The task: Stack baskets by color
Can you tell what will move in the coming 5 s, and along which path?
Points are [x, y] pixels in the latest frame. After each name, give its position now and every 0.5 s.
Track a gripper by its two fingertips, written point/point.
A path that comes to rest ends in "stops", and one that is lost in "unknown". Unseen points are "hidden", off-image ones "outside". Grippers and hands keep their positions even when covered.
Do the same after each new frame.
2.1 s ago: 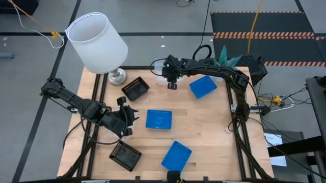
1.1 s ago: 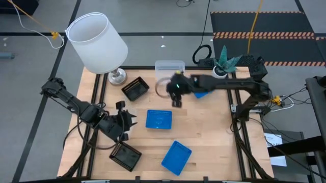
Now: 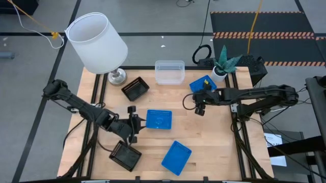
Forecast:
blue plastic basket: [203, 87] [203, 87] [203, 87] [203, 87] [204, 87] [205, 88] [206, 90] [206, 91] [197, 93] [179, 98] [165, 101]
robot's left gripper: [146, 121]/[146, 126] [146, 118]/[146, 124] [146, 118]/[146, 124] [146, 118]/[146, 124] [146, 118]/[146, 124] [146, 118]/[146, 124] [146, 118]/[146, 124] [146, 118]/[146, 124] [148, 119]/[148, 124] [154, 119]/[153, 128] [157, 115]/[155, 125]
robot's right gripper: [193, 101]/[195, 96] [196, 99]/[198, 94] [196, 98]/[198, 93] [198, 98]/[199, 94] [198, 97]/[199, 95] [198, 97]/[198, 96] [198, 98]/[199, 94] [202, 96]/[203, 95] [191, 96]/[191, 96] [176, 106]/[176, 106] [160, 111]/[160, 111]

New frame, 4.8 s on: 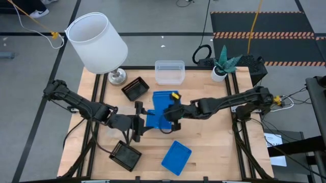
blue plastic basket: [166, 101] [163, 101] [164, 101] [165, 103] [165, 110] [159, 113] [156, 114] [160, 115] [160, 117] stops
robot's left gripper: [155, 115]/[154, 127] [159, 109]/[159, 117] [158, 107]/[158, 113] [157, 111]/[157, 112] [155, 117]/[155, 118] [148, 121]/[148, 122] [147, 122]/[147, 123] [151, 123]/[150, 123] [150, 124]/[150, 125] [151, 123]/[150, 126] [151, 120]/[151, 127]
robot's right gripper: [163, 110]/[163, 109] [160, 111]/[160, 110] [160, 111]/[160, 111] [159, 116]/[159, 113] [168, 120]/[168, 111] [185, 114]/[187, 106] [192, 108]/[194, 100] stops

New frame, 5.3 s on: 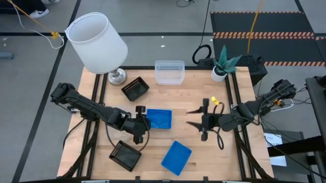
robot's left gripper: [151, 121]/[150, 126] [152, 124]/[151, 129] [153, 126]/[153, 132] [160, 127]/[160, 134] [158, 136]/[157, 142] [153, 146]/[151, 153] [146, 156]/[144, 163] [138, 149]/[137, 156] [127, 138]/[127, 144] [123, 134]/[123, 139] [125, 134]/[125, 139]
robot's right gripper: [187, 120]/[187, 112] [178, 143]/[176, 136] [170, 139]/[170, 132] [164, 129]/[166, 123] [172, 149]/[173, 142] [182, 159]/[181, 153] stops

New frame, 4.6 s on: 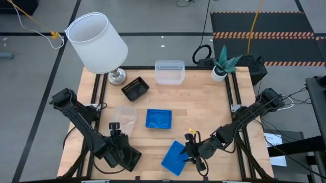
clear plastic basket: [122, 123] [121, 123] [121, 124] [121, 124] [121, 124] [121, 121] [122, 120] [135, 112] [148, 106] [157, 106] [161, 108]
robot's left gripper: [123, 134]/[123, 139] [124, 134]/[125, 139] [122, 133]/[123, 139] [126, 139]/[127, 145] [126, 138]/[128, 143] [124, 136]/[125, 140] [124, 139]/[124, 140] [131, 139]/[131, 139] [143, 124]/[143, 124] [148, 123]/[148, 123] [150, 125]/[150, 125]
robot's right gripper: [182, 161]/[180, 154] [182, 160]/[180, 153] [182, 160]/[179, 153] [181, 160]/[179, 153] [181, 160]/[179, 153] [181, 159]/[179, 152] [178, 155]/[176, 149] [168, 146]/[167, 138] [164, 131]/[165, 124] [162, 127]/[161, 121] [167, 121]/[167, 115]

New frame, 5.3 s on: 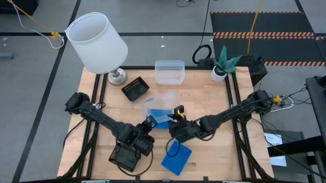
clear plastic basket: [161, 108] [165, 105] [169, 102] [169, 102] [168, 104] [168, 103] [170, 99] [170, 92] [169, 76] [168, 60] [169, 65]
robot's left gripper: [152, 123]/[151, 124] [152, 123]/[151, 123] [154, 112]/[152, 118] [160, 111]/[161, 119] [163, 111]/[163, 119] [164, 113]/[164, 118] [164, 114]/[164, 114] [165, 104]/[165, 104] [170, 84]/[170, 84] [167, 72]/[167, 73] [167, 76]/[167, 76]
robot's right gripper: [168, 120]/[168, 115] [168, 118]/[168, 118] [169, 114]/[169, 114] [169, 115]/[169, 115] [168, 117]/[168, 117] [168, 117]/[168, 117] [167, 118]/[167, 116] [179, 124]/[181, 117] [200, 126]/[201, 119] stops

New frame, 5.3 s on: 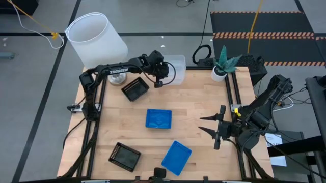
robot's left gripper: [167, 76]/[167, 77] [166, 72]/[166, 76] [165, 70]/[165, 75] [154, 102]/[154, 106] [150, 112]/[149, 116] [147, 115]/[147, 119] [145, 131]/[144, 135] stops
robot's right gripper: [200, 126]/[201, 118] [200, 126]/[201, 118] [200, 126]/[201, 119] [197, 131]/[197, 123] [184, 145]/[182, 138] [184, 155]/[181, 148] [187, 165]/[185, 159] [186, 161]/[185, 160] [185, 160]/[185, 159] [186, 159]/[185, 156] [181, 161]/[181, 161]

